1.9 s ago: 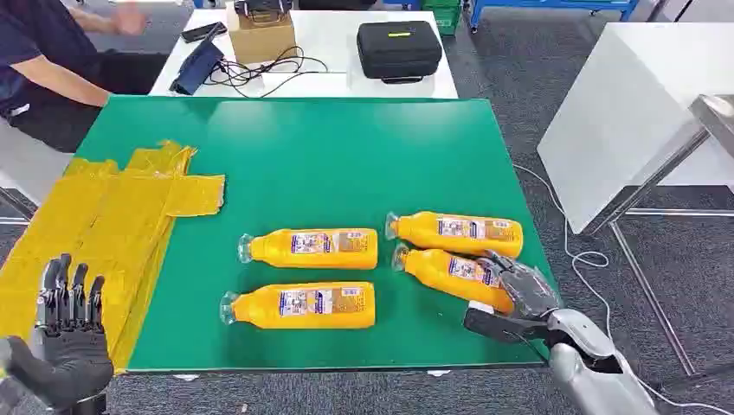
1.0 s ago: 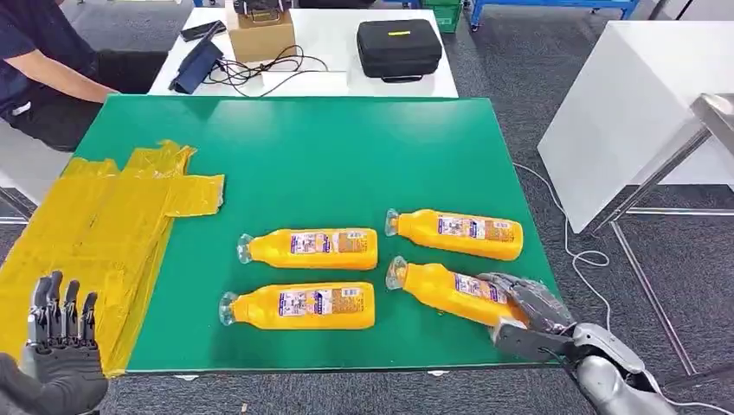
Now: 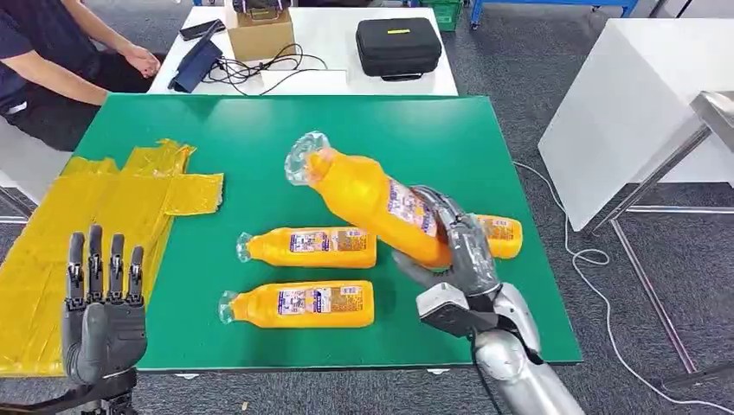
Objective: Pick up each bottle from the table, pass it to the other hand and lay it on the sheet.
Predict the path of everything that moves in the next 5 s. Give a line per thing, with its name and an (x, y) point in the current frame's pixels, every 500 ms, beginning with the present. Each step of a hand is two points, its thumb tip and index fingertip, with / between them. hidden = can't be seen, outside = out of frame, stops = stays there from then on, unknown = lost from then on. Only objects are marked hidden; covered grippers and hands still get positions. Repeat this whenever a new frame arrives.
orange detergent bottle: (378, 206) (219, 230) (192, 253) (196, 268) (175, 265) (113, 254) (162, 230) (211, 205) (188, 222) (164, 239) (141, 256)
left robot hand: (95, 306)/(77, 234) (73, 317)/(68, 250) (79, 312)/(76, 248) (96, 294)/(91, 233) (135, 269)/(112, 215) (142, 284)/(118, 220) (177, 268)/(144, 206) (212, 253)/(171, 193) (193, 257)/(162, 196) (175, 261)/(153, 200) (156, 265)/(143, 204)
right robot hand: (396, 256)/(411, 189) (267, 278)/(266, 205) (244, 298)/(235, 226) (244, 311)/(234, 242) (223, 313)/(219, 243) (189, 308)/(175, 230) (219, 287)/(213, 210) (248, 266)/(251, 190) (234, 279)/(231, 204) (221, 293)/(210, 219) (208, 306)/(189, 233)
human hand on the right: (153, 56)/(158, 70) (153, 56)/(157, 70) (151, 57)/(156, 71) (148, 61)/(152, 75) (137, 72)/(141, 88) (136, 70)/(139, 86) (132, 76)/(136, 90) stops

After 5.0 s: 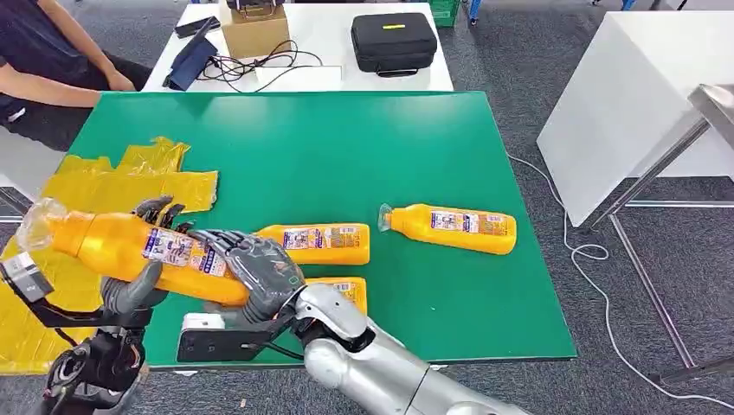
orange detergent bottle: (141, 256) (121, 263) (113, 283) (109, 292) (99, 218) (107, 203) (134, 237) (152, 258) (163, 246) (169, 244) (169, 244)
left robot hand: (156, 265)/(143, 204) (146, 265)/(115, 216) (116, 286)/(91, 235) (111, 299)/(87, 243) (131, 227)/(76, 179) (138, 224)/(121, 171) (156, 257)/(151, 206) (174, 277)/(176, 227) (189, 276)/(174, 215) (181, 284)/(154, 233) (86, 274)/(64, 229)
right robot hand: (208, 306)/(189, 233) (192, 310)/(171, 236) (222, 312)/(226, 222) (322, 274)/(333, 179) (453, 256)/(447, 155) (500, 301)/(487, 201) (506, 321)/(493, 222) (506, 338)/(492, 238) (502, 352)/(488, 251) (491, 357)/(477, 259) (497, 341)/(487, 247)
human hand on the left: outside outside outside outside outside (124, 76)/(140, 83) (118, 66)/(134, 73) (117, 66)/(133, 73) (110, 67)/(126, 74) (95, 82)/(105, 91) (134, 168)/(122, 185)
human hand on the right: (130, 80)/(134, 94) (128, 80)/(132, 94) (123, 83)/(127, 97) (124, 83)/(129, 97) (129, 80)/(134, 94) (134, 72)/(140, 85) (130, 66)/(136, 80) (128, 66)/(134, 80) (125, 62)/(131, 75) (123, 38)/(129, 52) (126, 40)/(133, 53)

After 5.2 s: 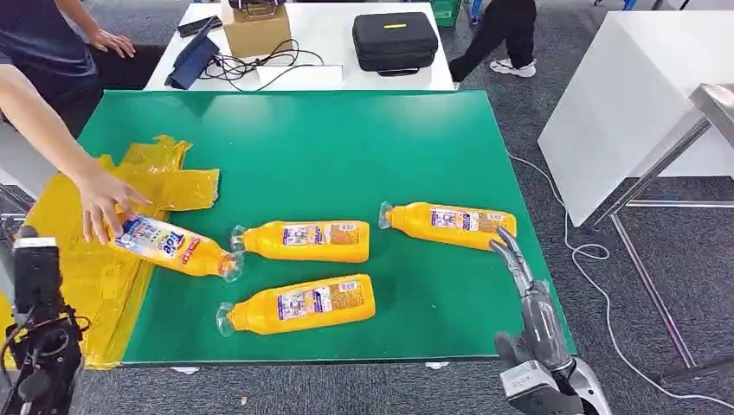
orange detergent bottle: (170, 244) (133, 236) (138, 181) (142, 125) (147, 70) stops
orange detergent bottle: (300, 306) (298, 304) (299, 303) (300, 303) (300, 303) (300, 305) (302, 305) (303, 305) (317, 293) (340, 272) (362, 252)
left robot hand: (48, 269)/(28, 227) (9, 201)/(62, 154) (34, 181)/(85, 141) (59, 162)/(107, 129) (84, 142)/(130, 117) (104, 158)/(149, 131) (105, 166)/(153, 134) (106, 174)/(157, 137) (117, 185)/(160, 143) (134, 197)/(162, 149) (151, 209)/(165, 156)
right robot hand: (500, 335)/(491, 242) (378, 323)/(392, 248) (359, 332)/(359, 261) (340, 341)/(326, 274) (321, 350)/(294, 287) (329, 336)/(307, 273) (331, 333)/(312, 275) (333, 330)/(317, 278) (345, 321)/(338, 267) (365, 307)/(369, 248) (384, 294)/(400, 230)
human hand on the left: (150, 203)/(130, 222) (122, 202)/(105, 227) (128, 164)/(124, 189) (134, 126)/(143, 151) (140, 88)/(162, 114) stops

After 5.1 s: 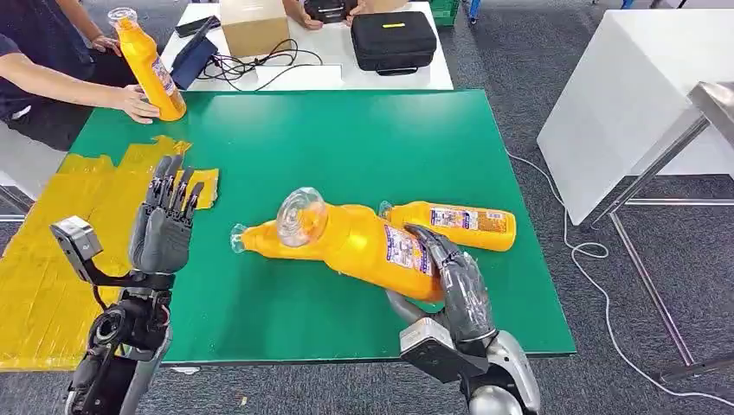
orange detergent bottle: (367, 248) (328, 212) (289, 177) (239, 166) (198, 177) (170, 193) (157, 210) (97, 231) (36, 251) (18, 264) (67, 269)
left robot hand: (155, 211)/(165, 157) (183, 197)/(178, 145) (212, 183)/(191, 133) (214, 167)/(190, 110) (192, 169)/(168, 104) (166, 182)/(138, 116) (154, 201)/(124, 159) (95, 226)/(78, 188) (35, 251)/(31, 216) (38, 264)/(28, 231) (124, 267)/(94, 230)
right robot hand: (388, 291)/(406, 226) (354, 260)/(366, 195) (321, 228)/(327, 165) (276, 218)/(280, 155) (239, 229)/(245, 166) (213, 244)/(222, 181) (210, 264)/(211, 196) (298, 251)/(297, 178) (386, 238)/(384, 159) (466, 253)/(458, 170) (516, 297)/(499, 215)
human hand on the right: (118, 41)/(124, 54) (118, 40)/(125, 53) (118, 39)/(126, 52) (122, 38)/(130, 50) (123, 36)/(130, 48) (120, 33)/(127, 46) (109, 28)/(116, 41) (114, 31)/(121, 45) (120, 35)/(126, 48) stops

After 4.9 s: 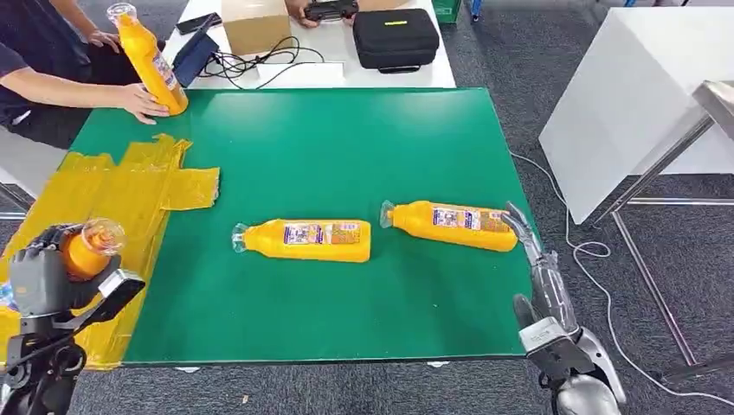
orange detergent bottle: (55, 266) (112, 282) (149, 283) (160, 276) (163, 269) (134, 241) (83, 199) (69, 143) (115, 100) (124, 92) (131, 89)
left robot hand: (115, 261)/(78, 227) (164, 288)/(156, 242) (204, 297)/(201, 236) (214, 284)/(205, 223) (144, 261)/(128, 202) (94, 254)/(78, 190) (86, 258)/(75, 188) (96, 258)/(99, 184) (101, 252)/(116, 170) (105, 252)/(117, 174) (110, 246)/(120, 167)
right robot hand: (518, 297)/(501, 214) (508, 299)/(491, 218) (501, 306)/(485, 227) (499, 315)/(484, 236) (505, 309)/(497, 235) (523, 287)/(524, 221) (545, 260)/(554, 204) (495, 257)/(498, 205) (430, 266)/(434, 212) (434, 255)/(438, 197) (461, 237)/(471, 185)
human hand on the left: (145, 86)/(169, 109) (145, 86)/(168, 109) (132, 82)/(147, 96) (116, 144)/(113, 161) (120, 207)/(111, 224) (100, 209)/(90, 230) (57, 191)/(43, 225) (65, 165)/(77, 191) (112, 128)/(132, 146) (120, 116)/(143, 139) (126, 112)/(150, 136)

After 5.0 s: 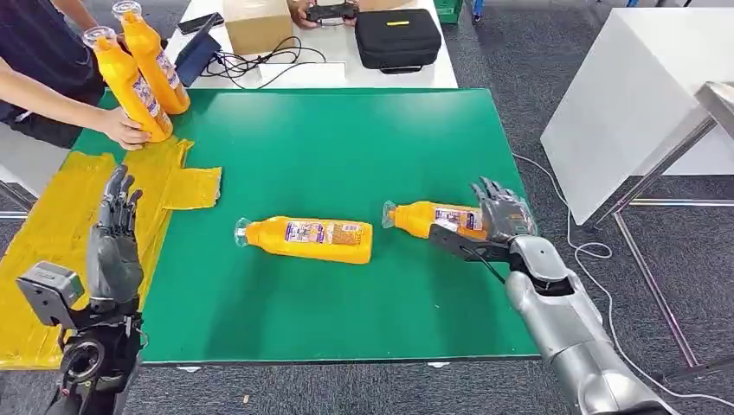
orange detergent bottle: (454, 225) (454, 225) (454, 225) (455, 225) (455, 225) (452, 215) (450, 205) (453, 178) (439, 162) (399, 146) (327, 171)
left robot hand: (110, 246)/(120, 167) (121, 231)/(133, 160) (129, 219)/(142, 154) (128, 223)/(143, 159) (126, 227)/(143, 163) (132, 224)/(147, 165) (139, 221)/(151, 168) (110, 251)/(93, 196) (140, 255)/(96, 189) (187, 236)/(140, 163) (205, 235)/(159, 162)
right robot hand: (461, 237)/(471, 185) (462, 238)/(473, 190) (464, 239)/(476, 196) (467, 243)/(479, 204) (470, 248)/(483, 212) (471, 242)/(483, 205) (472, 237)/(483, 198) (484, 225)/(491, 169) (470, 211)/(476, 151) (434, 197)/(438, 141) (365, 218)/(369, 162)

